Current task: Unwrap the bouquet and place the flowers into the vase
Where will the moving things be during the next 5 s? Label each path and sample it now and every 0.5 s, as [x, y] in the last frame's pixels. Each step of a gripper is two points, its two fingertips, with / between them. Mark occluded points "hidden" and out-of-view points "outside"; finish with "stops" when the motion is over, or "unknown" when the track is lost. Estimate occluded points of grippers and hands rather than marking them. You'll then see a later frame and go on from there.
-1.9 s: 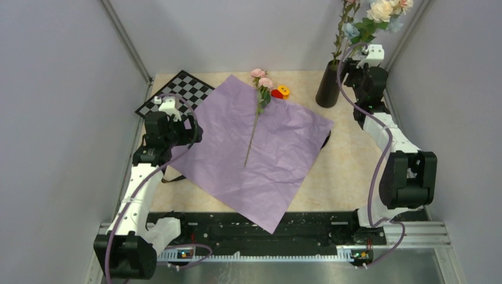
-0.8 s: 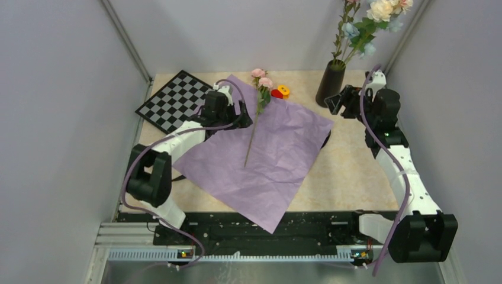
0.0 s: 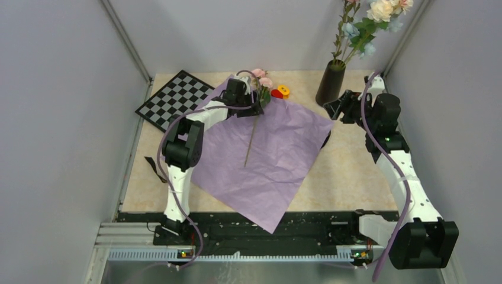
pink rose stem: [258, 106] [259, 106] [262, 105] [263, 102] [262, 95] [273, 87] [285, 92] [288, 93] [288, 95] [288, 95] [293, 91]
robot's left gripper: [252, 114]/[264, 113] [257, 116]/[264, 115] [262, 116]/[264, 116] [263, 117]/[263, 117] [263, 104]/[263, 104] [277, 110]/[277, 110] [285, 118]/[285, 118] [287, 122]/[287, 122] [288, 124]/[288, 124] [288, 124]/[288, 124] [285, 124]/[290, 128]
robot's right gripper: [325, 105]/[337, 105] [323, 106]/[335, 107] [323, 108]/[334, 108] [322, 108]/[334, 109] [318, 109]/[330, 108] [299, 116]/[305, 111] [283, 124]/[285, 117] [283, 118]/[284, 113] [282, 115]/[282, 113] stops

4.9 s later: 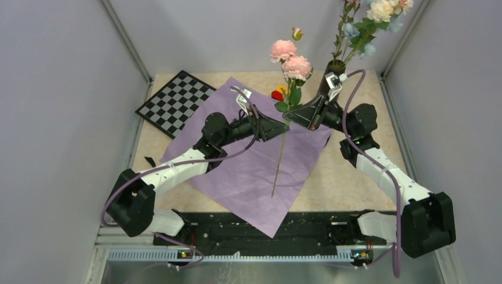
pink rose stem: [289, 93] [316, 69] [323, 41] [341, 13] [343, 7] [340, 8] [336, 23] [333, 32] [331, 35] [329, 36] [325, 38]
robot's left gripper: [287, 124]/[289, 126] [257, 120]/[269, 128] [193, 121]/[215, 123] [177, 130]/[201, 130] stops
robot's right gripper: [283, 113]/[283, 113] [306, 94]/[306, 94] [324, 57]/[324, 57] [343, 23]/[344, 23] outside [336, 11]/[336, 11] [333, 31]/[334, 31] [331, 45]/[331, 45] [330, 50]/[331, 50] [326, 53]/[333, 51] [319, 66]/[335, 61]

